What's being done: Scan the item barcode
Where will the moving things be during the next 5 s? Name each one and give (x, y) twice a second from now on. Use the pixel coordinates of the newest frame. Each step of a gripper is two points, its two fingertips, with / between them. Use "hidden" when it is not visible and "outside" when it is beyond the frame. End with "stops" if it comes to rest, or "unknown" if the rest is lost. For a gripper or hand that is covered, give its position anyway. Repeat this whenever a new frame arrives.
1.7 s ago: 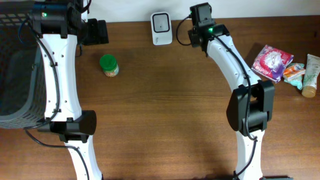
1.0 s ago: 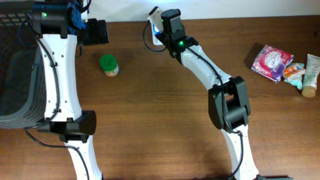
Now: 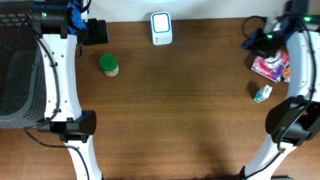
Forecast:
jar with green lid: (109, 66) (109, 66) (109, 66) (109, 66) (116, 68) (124, 70) (180, 75) (194, 81) stops
robot's left gripper: (74, 42)/(103, 38) (74, 42)/(103, 38) (82, 39)/(110, 34) (98, 53)/(122, 52) (102, 67)/(122, 66) (109, 70)/(123, 70) (178, 69)/(192, 71) (182, 71)/(206, 76) (106, 49)/(132, 44) (99, 56)/(123, 50) (99, 56)/(123, 50)
robot's right gripper: (237, 46)/(246, 50) (197, 45)/(219, 48) (239, 50)/(262, 58) (239, 50)/(262, 58) (239, 50)/(262, 58) (239, 50)/(262, 58) (239, 50)/(262, 58) (239, 50)/(262, 58) (237, 45)/(259, 54) (187, 64)/(207, 76) (189, 72)/(204, 88)

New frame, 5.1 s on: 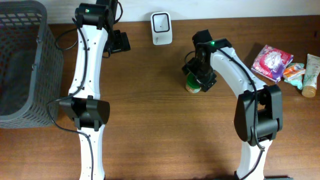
jar with green lid: (194, 82) (194, 84) (198, 86) (198, 87) (199, 90) (199, 92) (200, 92) (198, 85) (185, 53) (180, 45) (172, 44)
robot's right gripper: (187, 75)/(201, 89) (188, 81)/(200, 84) (189, 81)/(212, 83) (194, 78)/(208, 94) (193, 83)/(207, 84) (193, 83)/(215, 87) (192, 89)/(210, 95) (193, 97)/(206, 101) (179, 50)/(189, 58) (178, 38)/(180, 51) (168, 40)/(170, 55)

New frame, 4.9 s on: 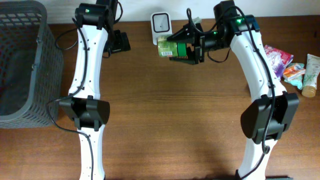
jar with green lid: (172, 48) (170, 31) (168, 15) (162, 9) hidden (243, 53) (243, 55) (243, 57) stops
robot's right gripper: (169, 41)/(170, 55) (166, 34)/(169, 49) (163, 28)/(175, 30) (155, 13)/(167, 13) (172, 15)/(184, 15) (230, 50)/(243, 55) (233, 60)/(250, 67) (255, 35)/(282, 47) (214, 116)/(244, 119) (212, 108)/(239, 111) (215, 111)/(239, 108)

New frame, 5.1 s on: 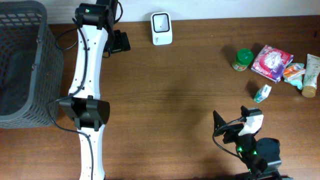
robot's left gripper: (99, 56)/(123, 50) (99, 56)/(123, 50) (99, 56)/(123, 50) (99, 56)/(123, 50) (99, 56)/(123, 50) (99, 52)/(124, 45) (107, 67)/(132, 71) (100, 87)/(127, 90) (97, 98)/(123, 99) (88, 109)/(114, 109) (80, 115)/(106, 113)
robot's right gripper: (215, 112)/(239, 107) (224, 108)/(249, 106) (225, 109)/(251, 107) stops

